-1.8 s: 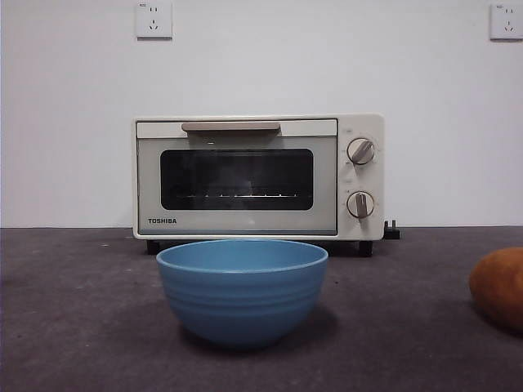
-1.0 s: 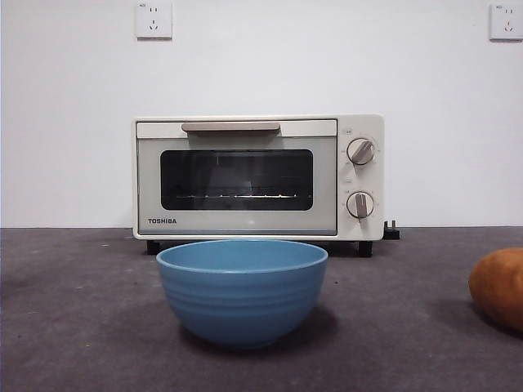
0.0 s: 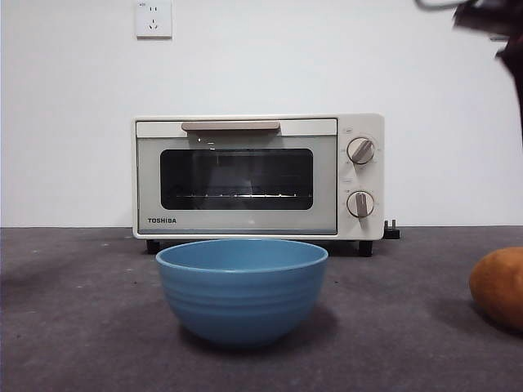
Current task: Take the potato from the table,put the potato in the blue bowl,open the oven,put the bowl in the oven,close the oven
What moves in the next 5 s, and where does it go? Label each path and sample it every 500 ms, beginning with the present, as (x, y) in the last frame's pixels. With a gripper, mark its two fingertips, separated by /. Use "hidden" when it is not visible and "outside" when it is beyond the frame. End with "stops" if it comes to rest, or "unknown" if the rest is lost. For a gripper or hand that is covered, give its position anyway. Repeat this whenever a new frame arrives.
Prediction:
brown potato: (510, 289) (510, 289) (514, 289) (491, 175) (367, 177) (249, 212) (246, 256) (246, 281) stops
left gripper: outside outside outside outside outside outside outside outside (121, 58)/(118, 62) (178, 59)/(175, 63) (216, 96)/(213, 100)
right gripper: (521, 149)/(521, 154) (467, 206)/(521, 214) (466, 283)/(521, 285) (446, 186)/(521, 188) (320, 186)/(409, 184) (200, 218)/(293, 212) (192, 246)/(286, 252) (191, 117)/(287, 157) (327, 48)/(425, 75) (477, 49)/(521, 60) outside

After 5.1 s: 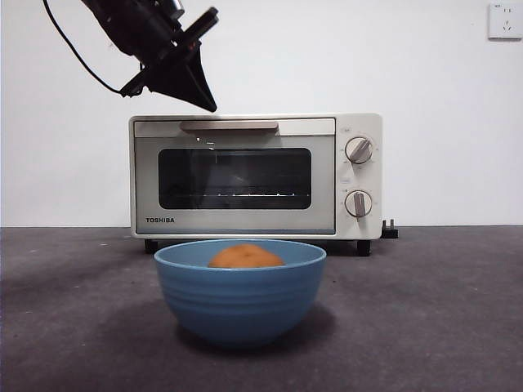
brown potato: (248, 284) (248, 284) (248, 284) (248, 284) (248, 284) (248, 284) (248, 284) (248, 284) (248, 284) (240, 266) (225, 209)
blue bowl: (243, 292) (243, 292) (243, 292) (243, 292) (243, 292) (243, 292) (243, 292) (243, 292) (243, 292) (237, 273) (226, 215)
oven door with glass window: (237, 177) (237, 177) (235, 177) (231, 186) (226, 214) (224, 236) stops
left gripper: (216, 108)/(213, 112) (212, 119)/(209, 123) (213, 122)/(210, 126) (204, 146)/(199, 150) (173, 205)/(168, 209) (142, 240)/(136, 244) (65, 171)/(53, 176) outside outside outside outside
right gripper: outside outside outside outside outside outside (473, 85)/(486, 98) (364, 167)/(415, 189) (299, 245)/(358, 264) (301, 261)/(318, 268) (288, 213)/(294, 216)

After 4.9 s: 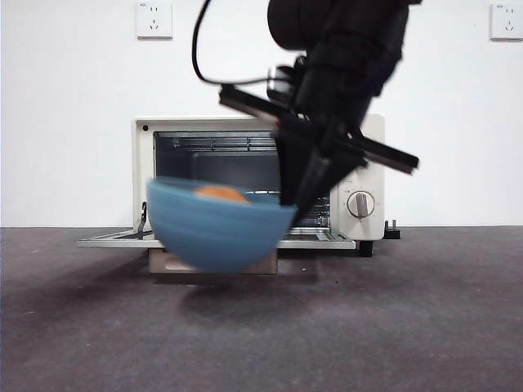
brown potato: (219, 217) (241, 189) (263, 163) (267, 171) hidden hidden hidden hidden hidden hidden hidden
blue bowl: (220, 224) (242, 195) (263, 167) (267, 175) (260, 176) stops
left gripper: outside outside outside outside outside outside outside outside outside (13, 142)/(9, 149) (45, 228)/(39, 235)
right gripper: (287, 220)/(293, 224) (293, 195)/(298, 198) (298, 171)/(302, 174) (298, 180)/(302, 184) (291, 162)/(306, 175) (295, 126)/(314, 133) (295, 58)/(316, 66) outside outside outside outside

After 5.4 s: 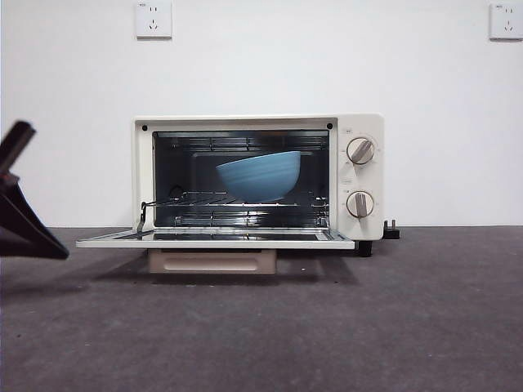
blue bowl: (260, 176) (260, 176) (260, 176) (264, 173) (267, 170) (269, 167) (271, 166) (271, 167) (271, 172) stops
oven door with glass window: (224, 239) (224, 239) (224, 238) (227, 231) (231, 219) (235, 205) (236, 191) (238, 179) stops
left gripper: (69, 253)/(65, 258) (78, 258)/(75, 261) (84, 248)/(82, 251) (96, 233)/(94, 237) (109, 221)/(107, 224) (123, 208)/(121, 211) (138, 185)/(136, 188) (150, 134)/(148, 136) (157, 104)/(155, 106) (145, 54)/(143, 57) (126, 3)/(123, 7)

